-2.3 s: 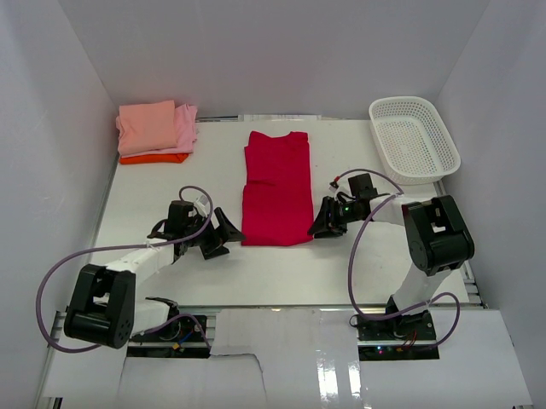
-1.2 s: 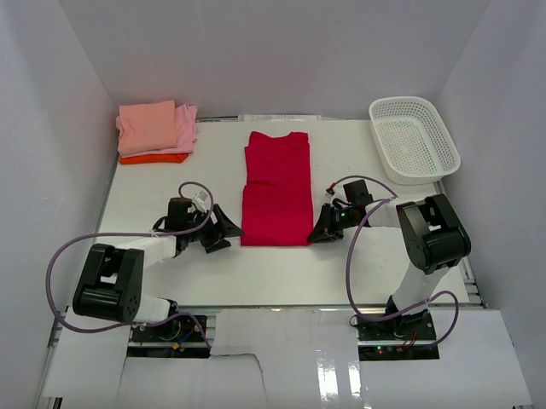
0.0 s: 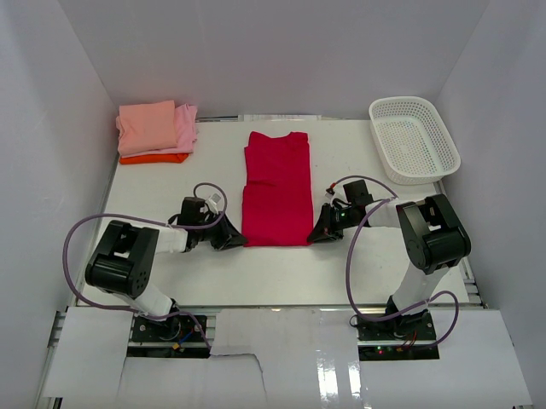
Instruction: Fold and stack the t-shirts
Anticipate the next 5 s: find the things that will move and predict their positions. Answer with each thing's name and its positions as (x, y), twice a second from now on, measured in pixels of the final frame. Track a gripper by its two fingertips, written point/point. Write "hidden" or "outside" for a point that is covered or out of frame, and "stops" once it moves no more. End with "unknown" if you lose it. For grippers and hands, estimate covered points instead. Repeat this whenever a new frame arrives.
red t-shirt: (277, 190) (278, 193) (281, 201) (283, 207) (283, 198) (282, 192) (282, 188) (282, 182) (282, 178) (282, 176) (282, 173)
robot's left gripper: (245, 242)/(247, 241) (251, 244)/(251, 244) (248, 250)/(248, 250) (249, 256)/(249, 256) (253, 223)/(253, 223) (247, 205)/(247, 205) (252, 175)/(252, 175) (255, 161)/(255, 161) (256, 149)/(256, 149) stops
robot's right gripper: (307, 240)/(307, 240) (308, 241)/(308, 241) (314, 247)/(314, 247) (318, 254)/(318, 254) (314, 228)/(314, 228) (311, 203)/(311, 203) (310, 181)/(310, 181) (311, 169)/(311, 169) (313, 159)/(313, 159) (310, 161)/(310, 161) (308, 154)/(308, 154)

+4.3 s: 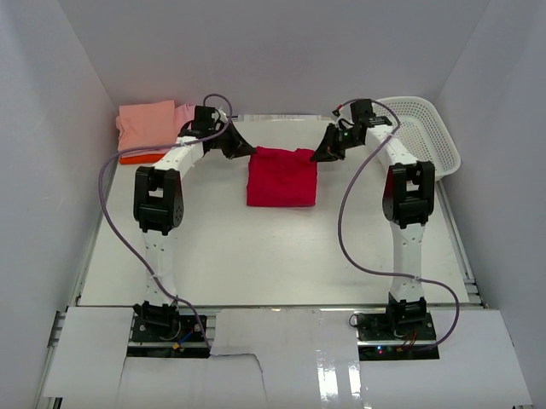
robot's left gripper: (255, 151)/(255, 151) (254, 152)/(254, 152) (255, 150)/(255, 150) (244, 154)/(252, 145) (237, 141)/(250, 127) (240, 146)/(253, 137) (237, 186)/(250, 175) (240, 186)/(252, 175) (243, 181)/(255, 171) (249, 182)/(260, 173) (255, 188)/(255, 188)
robot's right gripper: (311, 160)/(311, 160) (308, 155)/(308, 155) (306, 149)/(309, 151) (303, 140)/(309, 144) (303, 141)/(309, 145) (309, 130)/(317, 134) (311, 169)/(321, 176) (309, 179)/(319, 187) (305, 185)/(309, 188) stops

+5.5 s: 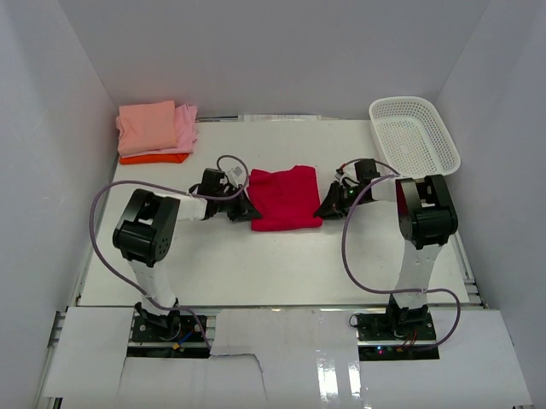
red t-shirt: (285, 199) (285, 237) (286, 244) stops
robot's left gripper: (261, 217)/(261, 217) (255, 258)/(255, 258) (252, 262)/(257, 260) (231, 234)/(244, 229) (274, 249)/(274, 249) (291, 267)/(291, 267) (277, 273)/(277, 273) stops
robot's right gripper: (314, 217)/(315, 217) (319, 262)/(320, 262) (320, 265)/(321, 266) (318, 263)/(322, 265) (317, 261)/(322, 264) (317, 260)/(322, 263) (317, 260)/(322, 263) (322, 244)/(332, 247) (296, 239)/(296, 239) (272, 239)/(272, 239) (262, 226)/(262, 226)

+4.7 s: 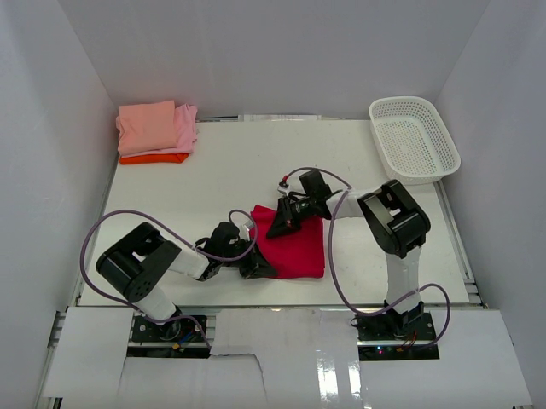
red t-shirt: (287, 243) (286, 243) (286, 243) (285, 243) (285, 243) (285, 243) (285, 243) (288, 243) (295, 245) (291, 236) (285, 223)
robot's left gripper: (277, 274)/(277, 274) (276, 274)/(276, 274) (274, 277)/(274, 277) (292, 227)/(293, 227) (228, 242)/(244, 228) (225, 246)/(243, 235) (240, 238)/(259, 230) (257, 234)/(275, 227) (261, 240)/(271, 234) (270, 244)/(271, 243) (272, 230)/(272, 230)
robot's right gripper: (266, 235)/(266, 235) (262, 224)/(262, 224) (268, 173)/(268, 173) (285, 164)/(287, 164) (307, 218)/(319, 219) (312, 224)/(324, 225) (315, 230)/(328, 231) (318, 232)/(330, 233) stops

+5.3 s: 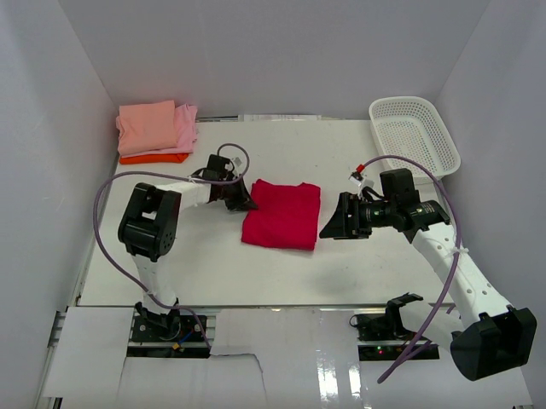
red t-shirt: (282, 216) (260, 180) (226, 147) (197, 118) (184, 116) (164, 115) (150, 117) (153, 123) stops
robot's left gripper: (255, 208)/(255, 208) (236, 173)/(236, 173) (210, 137)/(210, 137) (188, 103)/(188, 103) (171, 105)/(171, 105) (142, 97)/(142, 97) (123, 105)/(123, 105) (134, 121)/(134, 121) (131, 124)/(131, 124) (118, 119)/(128, 113) (111, 107)/(123, 100)

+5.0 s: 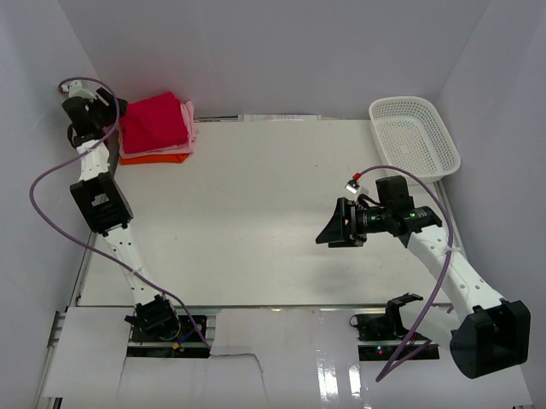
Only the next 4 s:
robot's left gripper: (111, 109)/(125, 101) (125, 102)/(125, 102) (132, 112)/(132, 112) (138, 127)/(138, 127) (128, 123)/(128, 123) (121, 132)/(121, 132) (129, 107)/(129, 107) (116, 146)/(141, 130) (127, 195)/(154, 179)
robot's right gripper: (316, 239)/(327, 244) (314, 236)/(325, 240) (314, 237)/(325, 242) (315, 238)/(326, 243) (315, 238)/(326, 243) (314, 238)/(326, 243) (312, 233)/(322, 238) (310, 217)/(321, 220) (311, 214)/(322, 217)

